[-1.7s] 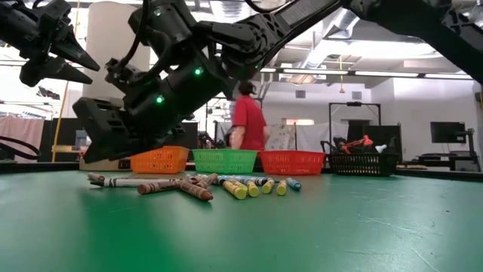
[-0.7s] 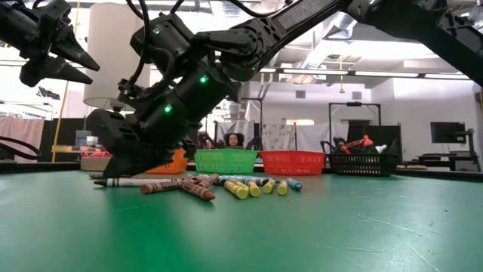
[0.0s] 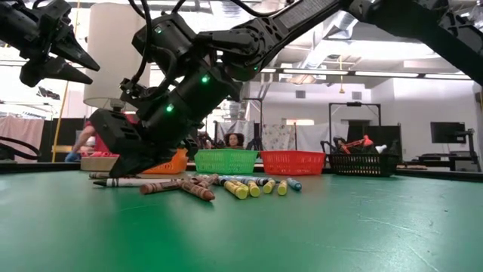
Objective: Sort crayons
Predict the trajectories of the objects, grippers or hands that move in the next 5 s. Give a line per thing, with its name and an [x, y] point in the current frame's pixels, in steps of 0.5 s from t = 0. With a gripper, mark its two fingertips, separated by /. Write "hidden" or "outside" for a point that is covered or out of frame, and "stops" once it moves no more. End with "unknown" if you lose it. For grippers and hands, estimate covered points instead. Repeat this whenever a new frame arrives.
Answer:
brown crayon: [110, 176] [121, 158] [132, 141] [143, 131] [155, 133] [160, 141] hidden hidden hidden hidden hidden
robot's right gripper: [125, 191]/[125, 191] [122, 169]/[122, 169] [122, 141]/[122, 141] [139, 125]/[139, 125] [163, 132]/[163, 132] [168, 142]/[168, 142] [168, 142]/[170, 142] [167, 142]/[170, 142] [165, 132]/[170, 133] [183, 92]/[187, 93] [262, 24]/[263, 28]

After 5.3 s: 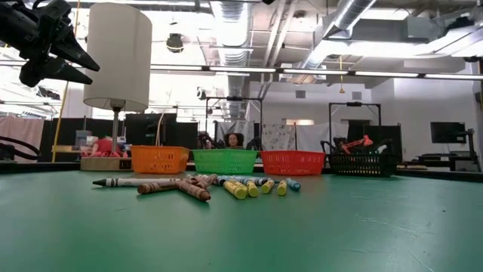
brown crayon: [192, 190] [192, 190] [192, 190] [192, 190] [192, 190] [192, 190] [192, 190] [192, 190] [202, 190] [223, 188] [182, 150]
brown crayon: [206, 181] [206, 181] [206, 181] [206, 181] [206, 181] [206, 181] [206, 181] [206, 183] [221, 185] stops
yellow crayon: [234, 190] [234, 190] [234, 190] [233, 190] [233, 190] [233, 190] [233, 190] [233, 190] [237, 189] [252, 187] [252, 187]
yellow crayon: [252, 188] [252, 188] [252, 188] [252, 188] [252, 188] [252, 188] [252, 188] [252, 188] [254, 188] [272, 187] [272, 187]
robot's right gripper: outside/[263, 1] [210, 31]/[216, 40] [213, 89]/[221, 96] [198, 135]/[207, 141] [197, 135]/[212, 143] [196, 129]/[212, 134] [183, 175]/[202, 177] [181, 179]/[201, 181] [191, 189]/[207, 189] [197, 187]/[197, 187] [162, 141]/[162, 141]

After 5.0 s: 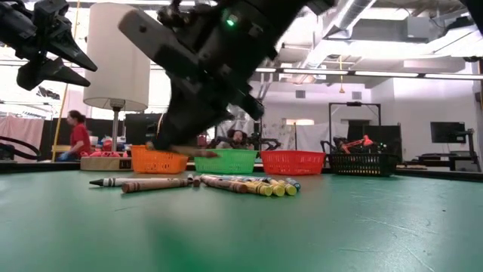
brown crayon: [182, 150] [150, 103] [158, 103] [167, 118] [171, 124] [174, 128] hidden hidden hidden hidden hidden
robot's left gripper: [89, 93]/[95, 81] [89, 93]/[95, 81] [90, 91]/[96, 80] [92, 77]/[93, 66] stops
robot's right gripper: [162, 141]/[162, 141] [142, 94]/[142, 94] [153, 89]/[153, 89] [161, 107]/[161, 107] [170, 116]/[170, 116] [171, 121]/[172, 121] [167, 139]/[169, 139] [158, 131]/[166, 135] [160, 102]/[170, 105] [155, 118]/[165, 119] [136, 123]/[134, 120]

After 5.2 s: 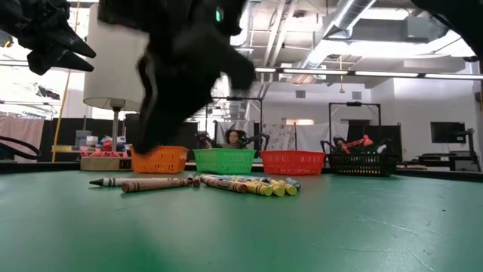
brown crayon: [155, 185] [157, 185] [162, 185] [163, 184] [145, 153] [128, 121] [131, 104] [154, 114] [161, 128] [166, 139] hidden
robot's right gripper: [144, 153]/[139, 147] [153, 184]/[148, 176] [158, 187]/[155, 183] [148, 182]/[147, 181] [95, 142]/[95, 142] [93, 103]/[94, 103] [129, 94]/[129, 94] [156, 108]/[156, 108] [156, 128]/[156, 128] [162, 134]/[163, 134] [160, 137]/[167, 137]

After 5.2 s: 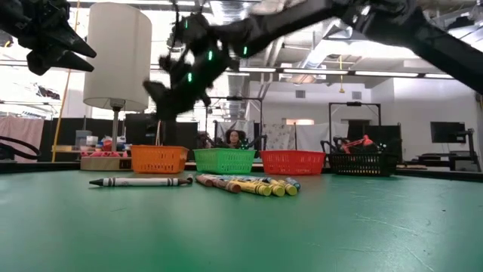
brown crayon: hidden hidden hidden hidden [145, 180] [145, 180] [135, 173] [127, 163] [133, 144] [140, 125] [145, 110]
robot's right gripper: [154, 121]/[160, 121] [131, 113]/[135, 112] [111, 144]/[114, 142] [112, 175]/[115, 172] [119, 180]/[122, 177] [129, 182]/[130, 182] [112, 172]/[113, 172] [97, 152]/[97, 152] [100, 119]/[100, 119] [121, 95]/[121, 95] [145, 101]/[146, 101]

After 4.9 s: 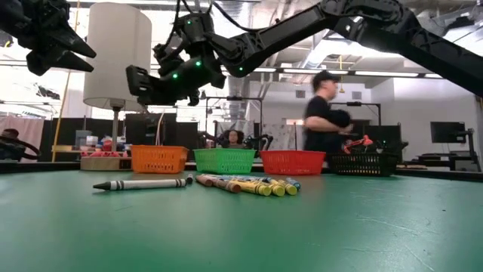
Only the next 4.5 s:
robot's right gripper: [141, 100]/[142, 100] [147, 117]/[147, 117] [152, 132]/[153, 132] [155, 143]/[155, 143] [153, 145]/[158, 146] [147, 127]/[155, 128] [155, 117]/[162, 116] [189, 94]/[193, 94] [254, 71]/[253, 73] [287, 4]/[284, 9]

